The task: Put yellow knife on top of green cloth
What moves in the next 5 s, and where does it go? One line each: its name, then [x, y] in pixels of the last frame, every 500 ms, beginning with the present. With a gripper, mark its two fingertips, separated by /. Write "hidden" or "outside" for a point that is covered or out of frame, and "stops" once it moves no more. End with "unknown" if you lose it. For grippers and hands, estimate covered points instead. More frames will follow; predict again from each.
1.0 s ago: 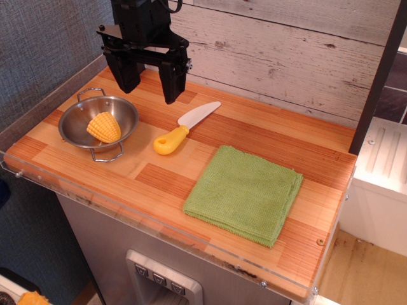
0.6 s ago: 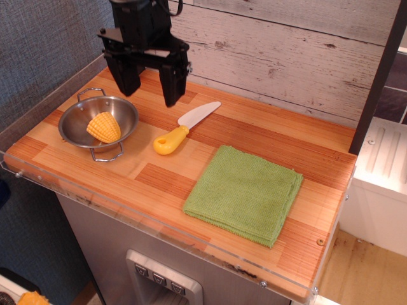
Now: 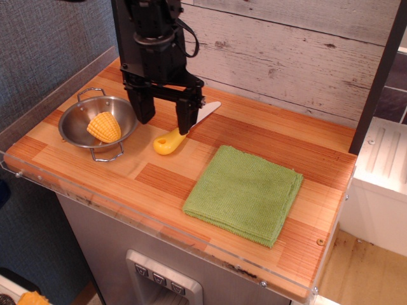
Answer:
yellow-handled toy knife: [184, 129] [184, 129] [184, 129] [190, 100] [216, 96] [217, 163] [223, 176] [225, 190] stops
black robot gripper: [147, 120]/[186, 132] [153, 129]/[191, 142] [162, 137]/[188, 149] [169, 110]/[192, 119] [191, 107]/[216, 117] [194, 177]/[219, 189] [203, 192]/[228, 204] [180, 154]/[216, 166] [137, 85]/[181, 96] [146, 71]/[185, 86] [151, 64]/[188, 80]

